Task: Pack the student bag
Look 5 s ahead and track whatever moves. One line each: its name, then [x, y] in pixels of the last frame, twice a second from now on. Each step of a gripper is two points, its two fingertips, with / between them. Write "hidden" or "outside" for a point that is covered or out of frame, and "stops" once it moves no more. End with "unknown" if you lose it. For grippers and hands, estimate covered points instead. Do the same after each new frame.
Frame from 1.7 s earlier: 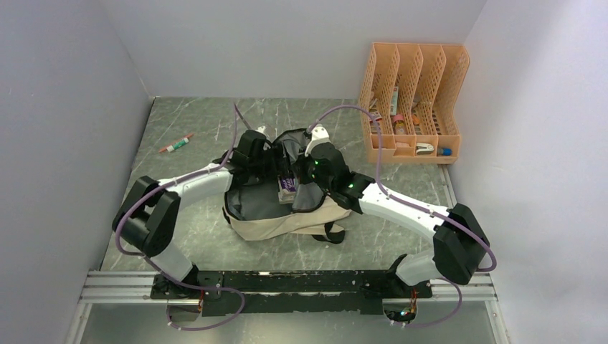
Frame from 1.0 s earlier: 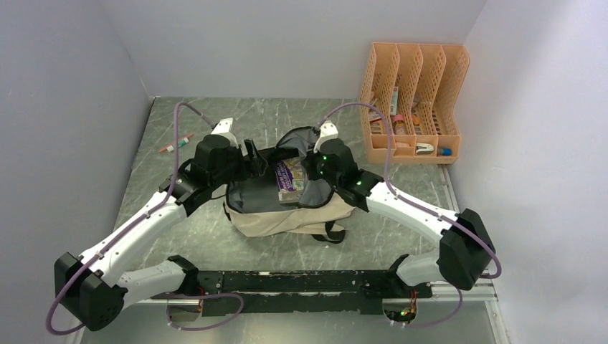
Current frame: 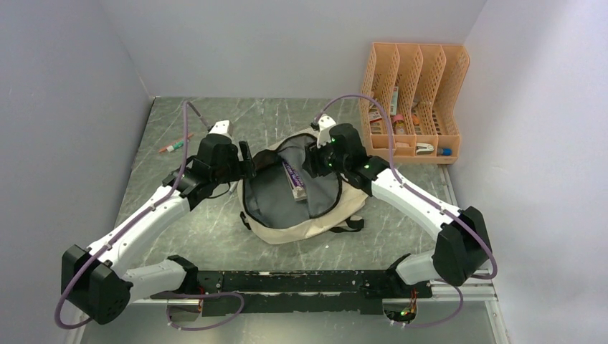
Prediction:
robot's left gripper: [232, 168]/[254, 165] [231, 181]/[253, 179] [233, 192]/[254, 190] [242, 200]/[256, 198] [249, 201]/[251, 201] [250, 199]/[250, 199] [250, 197]/[250, 197] [250, 194]/[250, 194] [250, 193]/[250, 193] [244, 194]/[244, 194] [237, 192]/[237, 192]
robot's right gripper: [303, 165]/[313, 160] [317, 155]/[331, 152] [320, 163]/[335, 162] [317, 163]/[331, 162] [315, 165]/[327, 164] [310, 167]/[319, 166] [319, 168]/[319, 168] [303, 165]/[303, 165] [271, 180]/[271, 180] [252, 193]/[252, 193] [254, 206]/[254, 206]

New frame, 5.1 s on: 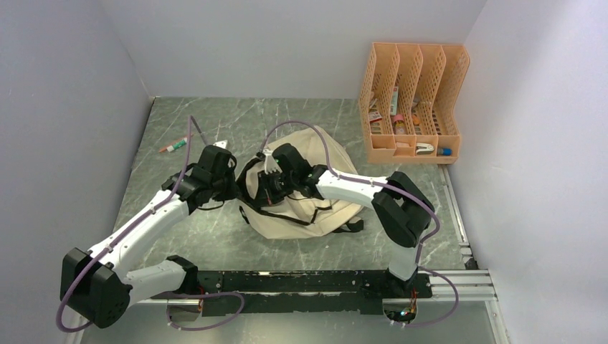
robot's left gripper: [237, 191]/[237, 191] [241, 188]/[241, 188] [240, 188]/[240, 188] [231, 172]/[251, 172] [293, 196]/[308, 207] [302, 215]/[316, 225] [302, 218]/[315, 224] [306, 218]/[316, 223] [310, 218]/[314, 220] [314, 215]/[314, 215] [316, 214]/[316, 214]
robot's right gripper: [253, 206]/[253, 206] [245, 188]/[245, 188] [251, 188]/[257, 185] [303, 181]/[314, 181] [329, 206]/[340, 212] [331, 213]/[341, 220] [331, 213]/[341, 219] [329, 212]/[338, 219] [328, 212]/[338, 219] [328, 216]/[339, 223] [328, 223]/[338, 232]

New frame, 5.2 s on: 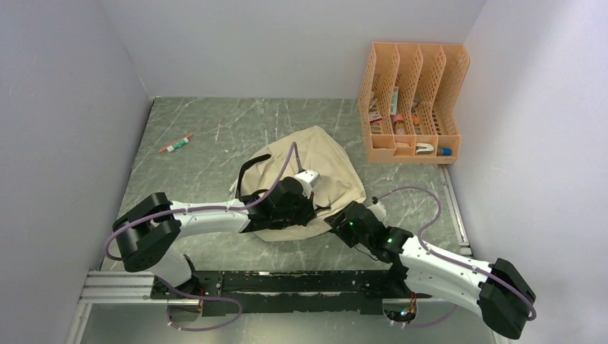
robot's left gripper: [316, 215]/[316, 215] [317, 214]/[317, 214] [306, 212]/[306, 212] [289, 209]/[289, 209] [268, 206]/[268, 206] [248, 195]/[248, 195] [255, 182]/[255, 182] stops
robot's right gripper: [326, 219]/[335, 230] [331, 219]/[331, 219] [337, 216]/[337, 216] [340, 216]/[340, 216] [342, 216]/[342, 216] [343, 216]/[343, 216] [350, 207]/[354, 212] [323, 188]/[332, 187] [271, 190]/[280, 181] [255, 199]/[263, 189] [262, 197]/[263, 195]

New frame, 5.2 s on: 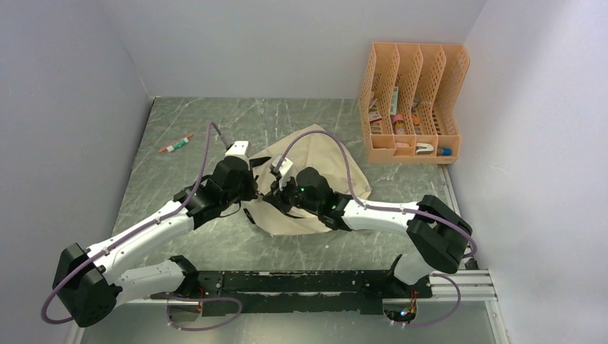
beige backpack: [306, 182] [307, 183] [307, 190] [308, 192] [308, 192] [308, 192] [308, 193] [311, 197] [314, 202] stops
robot's left gripper: [256, 184]/[256, 184] [255, 176]/[255, 176] [249, 162]/[249, 162] [260, 163]/[260, 163] [263, 159]/[263, 159] [264, 159]/[264, 159] [264, 161]/[264, 161] [265, 177]/[265, 177] [271, 185]/[271, 185] [259, 173]/[259, 173] [270, 173]/[270, 173]
robot's right gripper: [264, 197]/[264, 197] [268, 207]/[268, 207] [274, 227]/[274, 227] [282, 241]/[284, 234] [271, 205]/[281, 200] [258, 181]/[269, 179] [259, 185]/[259, 185] [262, 205]/[262, 205] [271, 220]/[271, 220] [272, 222]/[272, 222] [273, 226]/[273, 226]

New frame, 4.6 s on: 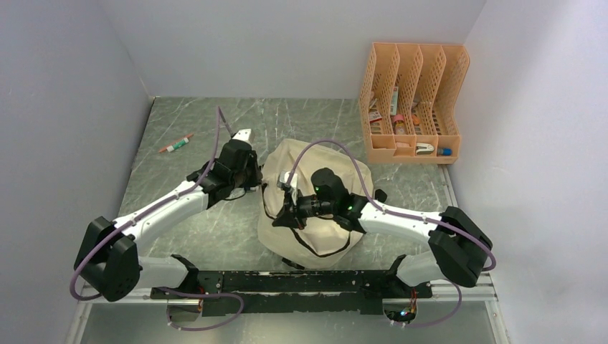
beige backpack: [315, 202] [316, 203] [307, 208] stops
robot's left gripper: [260, 173]/[260, 173] [273, 172]/[273, 172] [237, 139]/[258, 136] [225, 148]/[248, 145] [278, 165]/[297, 172] [324, 189]/[340, 204] [339, 201]/[351, 218] [335, 200]/[346, 217] [335, 203]/[344, 218] [338, 206]/[340, 209] [342, 204]/[342, 204]
robot's right gripper: [272, 225]/[272, 225] [274, 225]/[274, 225] [255, 226]/[256, 225] [260, 194]/[268, 188] [343, 183]/[354, 186] [358, 201]/[366, 208] [361, 207]/[368, 215] [356, 214]/[363, 222] stops

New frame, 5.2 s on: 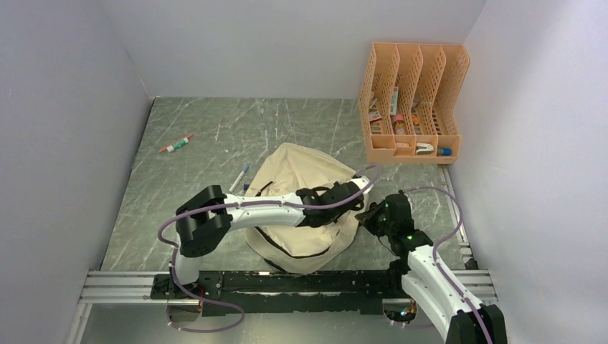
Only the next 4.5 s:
robot's left gripper: [336, 203]/[336, 203] [318, 188]/[318, 188] [291, 173]/[291, 173] [271, 166]/[271, 166] [269, 168]/[269, 168] [274, 165]/[274, 165] [275, 162]/[275, 162] stops
robot's right gripper: [357, 216]/[357, 216] [358, 216]/[358, 216] [359, 215]/[359, 215] [358, 212]/[358, 212] [358, 208]/[358, 208] [350, 177]/[359, 180] [291, 175]/[301, 171] [285, 183]/[291, 177] [287, 185]/[287, 185] [290, 188]/[290, 188]

